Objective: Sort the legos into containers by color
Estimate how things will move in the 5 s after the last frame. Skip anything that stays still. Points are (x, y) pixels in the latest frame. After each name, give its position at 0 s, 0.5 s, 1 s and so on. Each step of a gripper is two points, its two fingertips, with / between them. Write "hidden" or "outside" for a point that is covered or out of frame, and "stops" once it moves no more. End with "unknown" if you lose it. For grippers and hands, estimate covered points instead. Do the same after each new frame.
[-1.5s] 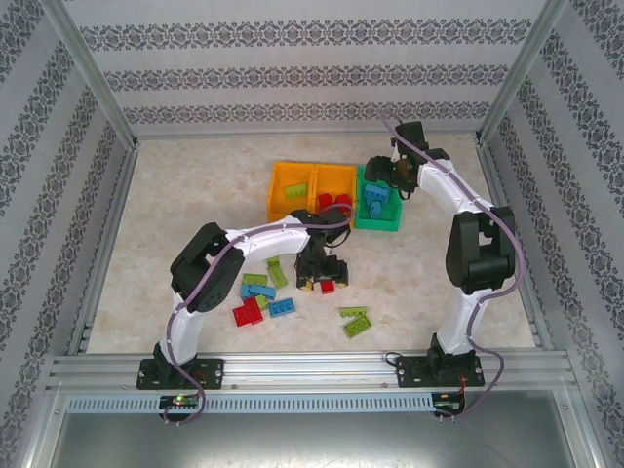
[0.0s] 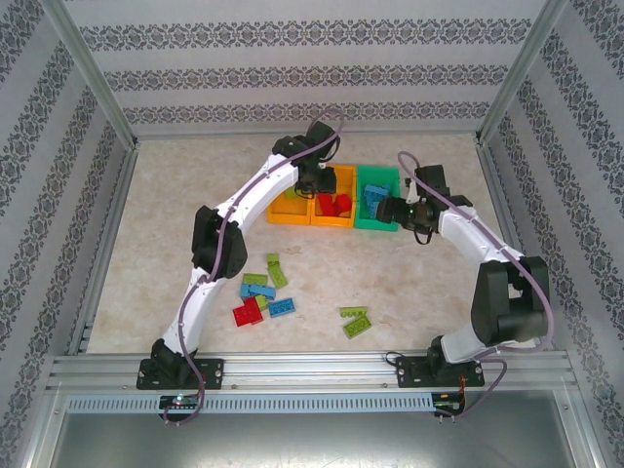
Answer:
long green brick: (353, 312) (353, 312) (353, 312) (353, 312) (353, 312) (344, 294) (321, 248) (303, 202) (299, 183) (286, 190) (284, 192)
robot's left gripper: (318, 191)/(328, 191) (326, 180)/(337, 179) (327, 181)/(343, 180) (321, 185)/(348, 182) (320, 180)/(348, 176) (305, 177)/(333, 171) (269, 184)/(298, 176) (236, 204)/(267, 197) (239, 235)/(270, 230) (254, 257)/(287, 254) (266, 262)/(287, 259)
robot's right gripper: (382, 215)/(406, 222) (356, 256)/(383, 258) (344, 286)/(374, 289) (339, 305)/(371, 306) (337, 310)/(366, 310) (338, 311)/(361, 311) (310, 259)/(331, 261) (284, 193)/(302, 198) (279, 172)/(296, 179) (276, 172)/(297, 181) (282, 176)/(303, 184)

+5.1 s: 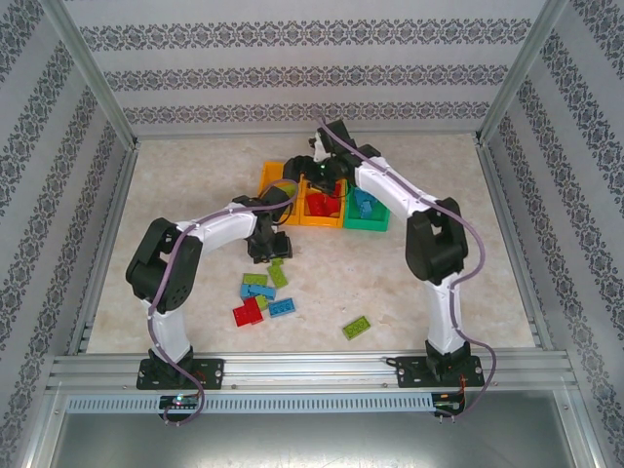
long green brick: (357, 327) (357, 327) (357, 327) (357, 327) (357, 327) (357, 327) (339, 282) (310, 207) (297, 182) (284, 186) (283, 189)
small green brick: (276, 259) hidden hidden hidden hidden (287, 202) (287, 202) (287, 202) (287, 202) (288, 204) hidden
robot's left gripper: (269, 261)/(285, 258) (271, 254)/(281, 253) (272, 188)/(283, 186) (273, 187)/(291, 185) (269, 187)/(295, 184) (264, 189)/(295, 185) (253, 191)/(284, 187) (231, 223)/(263, 218) (229, 238)/(262, 233) (254, 258)/(287, 254) (264, 272)/(297, 268)
robot's right gripper: (287, 178)/(309, 186) (319, 214)/(344, 216) (339, 283)/(368, 277) (341, 320)/(372, 306) (343, 328)/(373, 314) (342, 335)/(369, 320) (337, 315)/(356, 305) (293, 208)/(312, 208) (279, 174)/(296, 179) (273, 172)/(296, 180) (282, 173)/(305, 181)

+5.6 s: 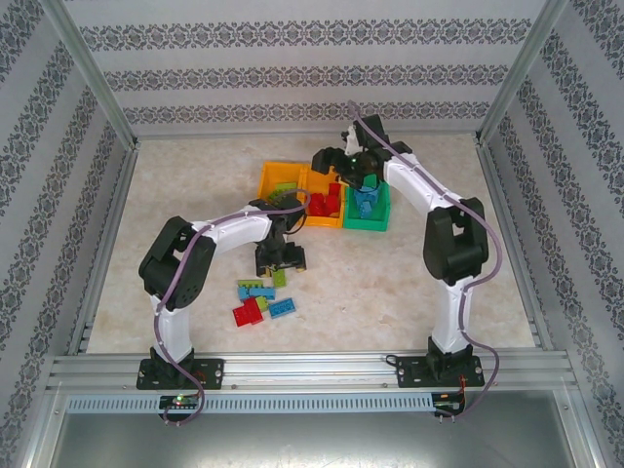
long green brick: (279, 275) (280, 275) (280, 245) (281, 208) (280, 186) stops
robot's left gripper: (272, 275)/(298, 271) (274, 275)/(288, 274) (282, 242)/(293, 242) (280, 180)/(291, 180) (268, 186)/(293, 185) (231, 230)/(266, 229) (235, 276)/(270, 275) (240, 283)/(268, 282) (241, 284)/(267, 283) (245, 275)/(265, 274) (259, 207)/(280, 206)
robot's right gripper: (315, 169)/(336, 179) (341, 178)/(362, 190) (356, 191)/(377, 203) (367, 214)/(388, 226) (369, 216)/(391, 229) (368, 222)/(390, 234) (365, 226)/(386, 238) (365, 225)/(386, 237) (365, 224)/(386, 236) (366, 224)/(387, 236) (368, 231)/(390, 242)

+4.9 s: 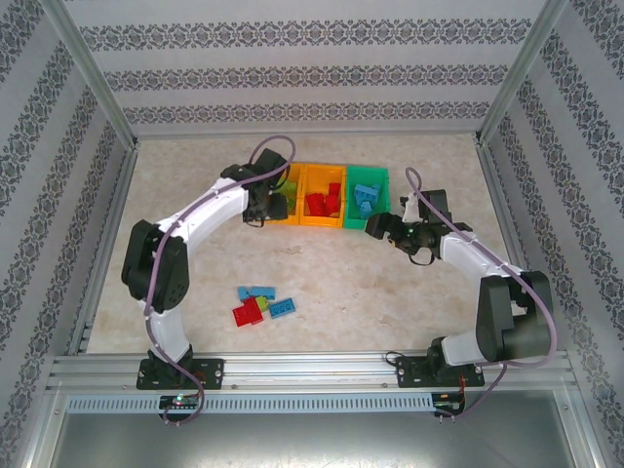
long blue brick: (282, 307) (282, 307) (282, 307) (282, 307) (283, 307) (304, 292) (305, 293) (305, 293) (306, 293) (312, 291) hidden
robot's left gripper: (257, 216)/(278, 215) (269, 188)/(290, 188) (261, 192)/(293, 191) (242, 205)/(276, 201) (235, 208)/(268, 203) (234, 212)/(267, 206) (229, 214)/(262, 207) (227, 216)/(259, 210) (221, 222)/(253, 214) (219, 221)/(251, 213) (223, 229)/(255, 221)
robot's right gripper: (368, 228)/(389, 240) (370, 236)/(392, 246) (326, 260)/(352, 256) (286, 303)/(309, 289) (290, 301)/(309, 289) (312, 288)/(333, 278) (298, 297)/(326, 286) (292, 299)/(322, 290) (290, 297)/(318, 288) (309, 293)/(326, 286) (352, 211)/(372, 212)

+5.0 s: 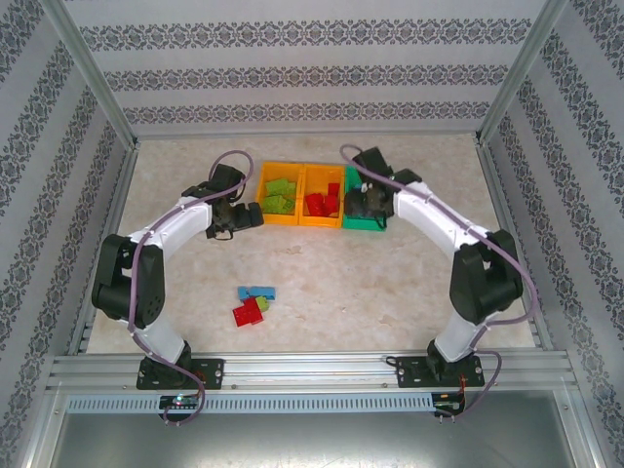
small blue brick: (244, 292) (244, 292) (244, 292) (244, 293) (245, 296) (245, 297) (248, 288) (251, 277) (260, 263) (293, 237) (326, 211)
robot's left gripper: (223, 229)/(255, 221) (237, 257)/(271, 254) (238, 274)/(272, 270) (225, 292)/(257, 282) (229, 294)/(253, 285) (230, 298)/(255, 289) (235, 295)/(250, 290) (237, 292)/(245, 290) (257, 251)/(264, 248) (308, 203)/(315, 202) (340, 183)/(347, 182)
robot's right gripper: (352, 209)/(372, 210) (359, 178)/(377, 180) (353, 180)/(379, 183) (351, 178)/(377, 182) (351, 181)/(378, 185) (352, 184)/(379, 188) (355, 183)/(381, 187) (357, 184)/(384, 188) (376, 190)/(404, 196) (392, 208)/(420, 217) (391, 219)/(418, 228)

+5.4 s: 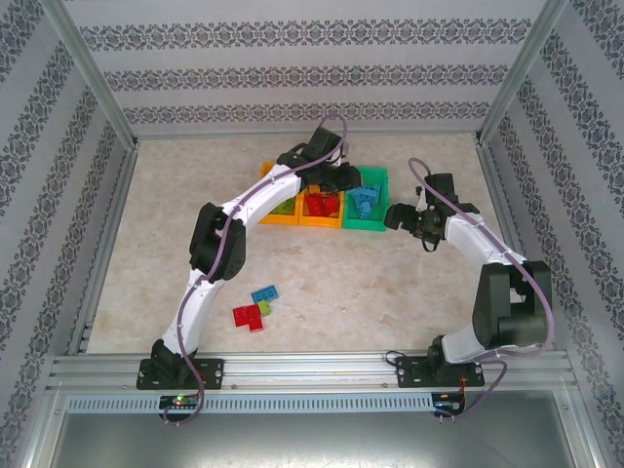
small blue brick: (352, 190) (355, 210) stops
long blue brick: (264, 294) (264, 294) (264, 294) (264, 294) (265, 294) (278, 288) (294, 279) (294, 280) (317, 251) (345, 215) (362, 194)
robot's left gripper: (351, 186)/(358, 184) (349, 189)/(365, 184) (320, 185)/(350, 178) (224, 214)/(254, 198) (203, 225)/(232, 206) (202, 226)/(232, 207) (203, 227)/(232, 209) (202, 234)/(232, 217) (201, 236)/(231, 219) (203, 247)/(233, 231) (207, 257)/(237, 240)
robot's right gripper: (390, 221)/(417, 231) (390, 221)/(417, 231) (335, 242)/(363, 239) (271, 282)/(292, 271) (272, 290)/(288, 281) (288, 282)/(302, 275) (296, 273)/(317, 266) (282, 286)/(314, 276) (290, 281)/(309, 276) (329, 226)/(349, 226) (350, 182)/(369, 186)

